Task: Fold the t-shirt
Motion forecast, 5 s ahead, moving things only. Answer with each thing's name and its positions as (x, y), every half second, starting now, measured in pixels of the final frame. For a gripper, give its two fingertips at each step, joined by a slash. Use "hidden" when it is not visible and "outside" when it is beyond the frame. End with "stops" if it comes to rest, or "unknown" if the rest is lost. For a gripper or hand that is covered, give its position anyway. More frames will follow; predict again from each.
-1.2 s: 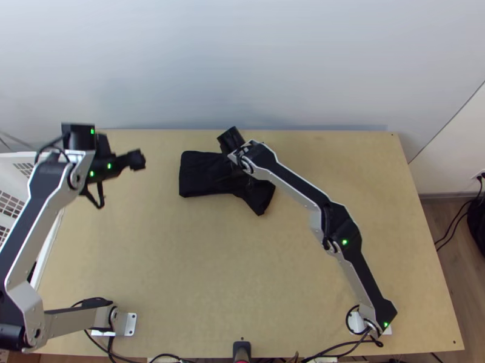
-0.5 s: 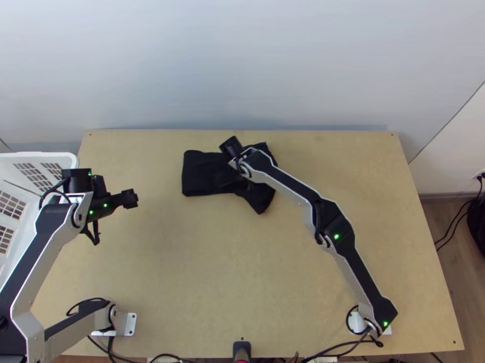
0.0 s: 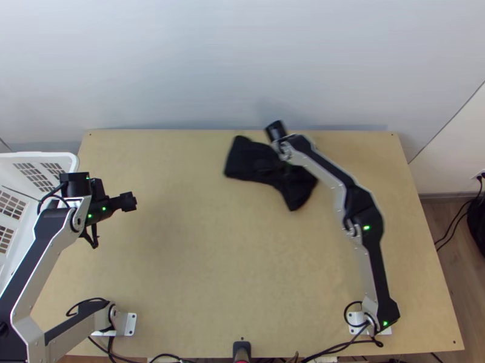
black t-shirt: (274, 169) (325, 172) (365, 174) (364, 174) (362, 173) (372, 173) (382, 173) (386, 173) stops
robot's left gripper: (109, 204)/(134, 199) (107, 205)/(132, 200) (101, 214)/(127, 208) (98, 219)/(125, 214) (95, 222)/(122, 216) (96, 222)/(123, 216) (96, 217)/(123, 212) (81, 214)/(112, 209) (71, 233)/(104, 229) (49, 225)/(85, 217) (74, 227)/(106, 223)
robot's right gripper: (269, 174)/(292, 171) (333, 164)/(357, 169) (368, 166)/(393, 174) (346, 156)/(370, 163) (324, 166)/(347, 172) (343, 163)/(365, 172) (359, 149)/(382, 159) (336, 135)/(364, 137) (318, 182)/(348, 175) (334, 214)/(368, 205) (340, 220)/(373, 216)

